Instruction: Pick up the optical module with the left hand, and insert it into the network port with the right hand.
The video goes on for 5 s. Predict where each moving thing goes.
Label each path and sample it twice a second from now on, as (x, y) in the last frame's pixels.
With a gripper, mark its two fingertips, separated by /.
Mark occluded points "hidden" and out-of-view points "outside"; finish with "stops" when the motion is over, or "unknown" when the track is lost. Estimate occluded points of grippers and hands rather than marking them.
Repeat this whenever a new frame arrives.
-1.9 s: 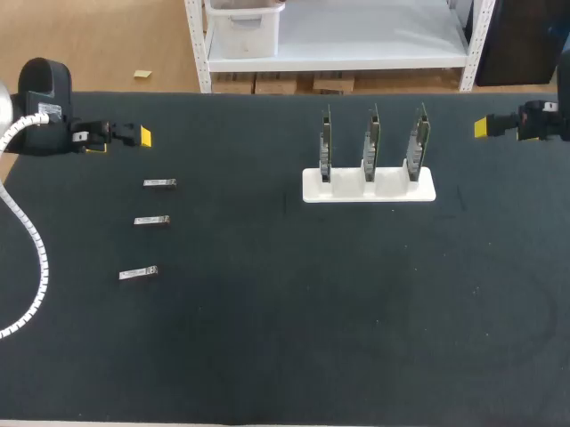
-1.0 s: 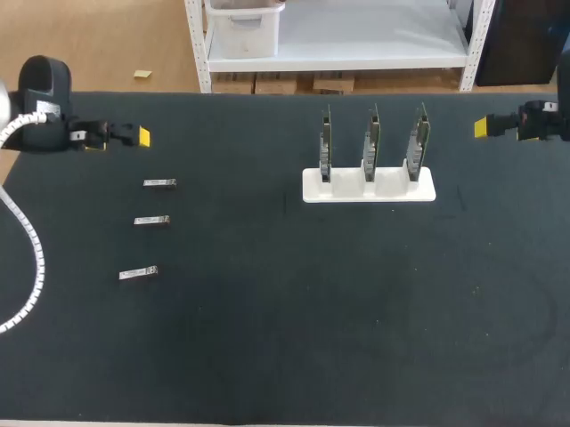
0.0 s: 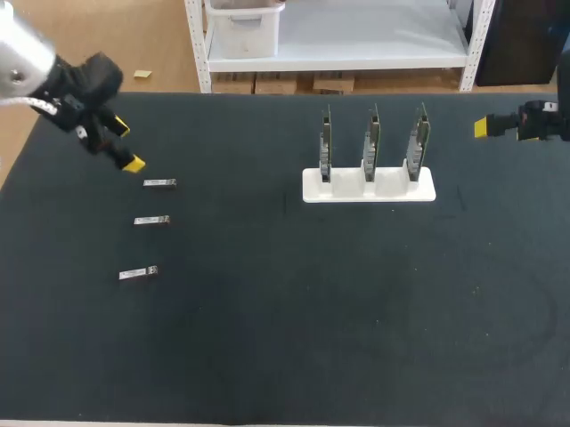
silver optical module: (159, 183) (159, 183) (159, 183) (159, 183) (159, 183) (161, 182) (170, 154) (191, 86) (212, 18) (255, 35) (293, 47)
robot's left gripper: (125, 134)/(138, 166) (147, 154)/(141, 192) (149, 164)/(143, 201) (148, 167)/(145, 202) (150, 169)/(147, 203) (149, 181)/(148, 192) (153, 171)/(154, 175) (165, 67)/(167, 70) (208, 30)/(209, 33) (254, 51)/(253, 55) (295, 59)/(294, 63)

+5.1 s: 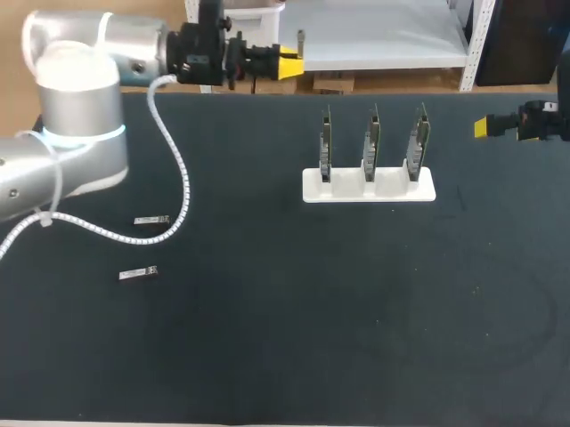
silver optical module: (300, 49) (325, 63) (327, 73) (330, 83) (332, 91) stops
robot's left gripper: (302, 60)/(302, 65) (328, 75)/(328, 79) (326, 85)/(326, 90) (330, 94)/(330, 98) (333, 103)/(333, 108) stops
robot's right gripper: (479, 132)/(518, 135) (479, 132)/(518, 135) (479, 132)/(518, 135) (479, 132)/(518, 135) (479, 132)/(518, 135) (479, 132)/(518, 135) (479, 132)/(518, 135) (473, 122)/(511, 119) (422, 89)/(451, 70) (367, 95)/(377, 67) (352, 96)/(347, 71)

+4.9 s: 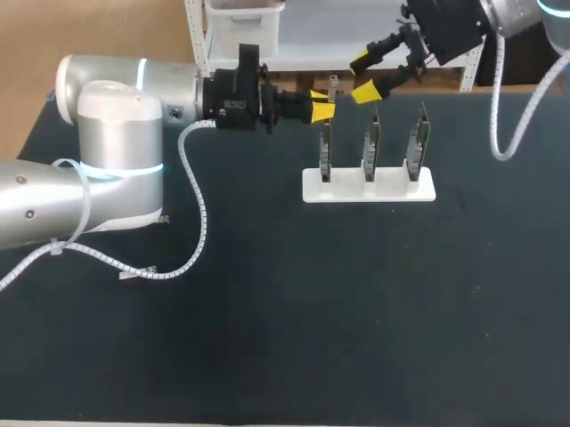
robot's left gripper: (332, 105)/(332, 109) (332, 105)/(332, 109) (332, 105)/(332, 109) (332, 105)/(332, 109) (332, 105)/(332, 109) (332, 105)/(332, 109) (332, 105)/(332, 109) (332, 107)/(333, 111) (331, 101)/(334, 114) (318, 95)/(319, 131) (312, 113)/(312, 148)
robot's right gripper: (355, 96)/(352, 70) (346, 92)/(336, 70) (342, 97)/(332, 74) (336, 101)/(328, 74) (336, 106)/(330, 77) (333, 103)/(327, 75) (331, 97)/(328, 80) (329, 91)/(328, 87) (329, 93)/(328, 89) stops

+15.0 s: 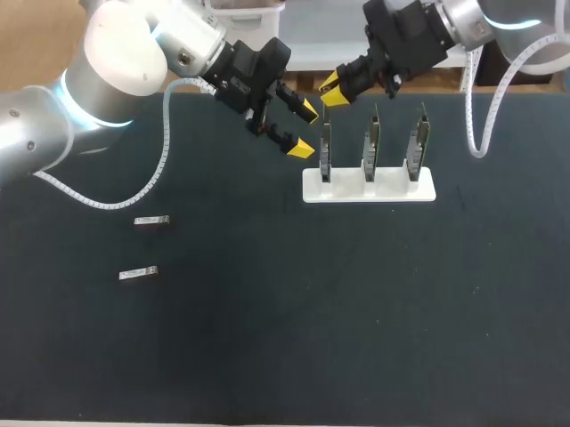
silver optical module: (326, 106) (326, 108) (326, 107) (326, 107) (326, 111) (326, 115) (326, 116) (326, 117) (326, 121) (326, 127) (326, 128)
robot's right gripper: (324, 99)/(323, 93) (324, 100)/(323, 94) (325, 101)/(324, 95) (324, 99)/(323, 93) (324, 103)/(323, 98) (324, 107)/(323, 102) (324, 116)/(320, 87) (324, 108)/(323, 100) (324, 107)/(324, 107) (323, 113)/(323, 112) (324, 115)/(323, 115)

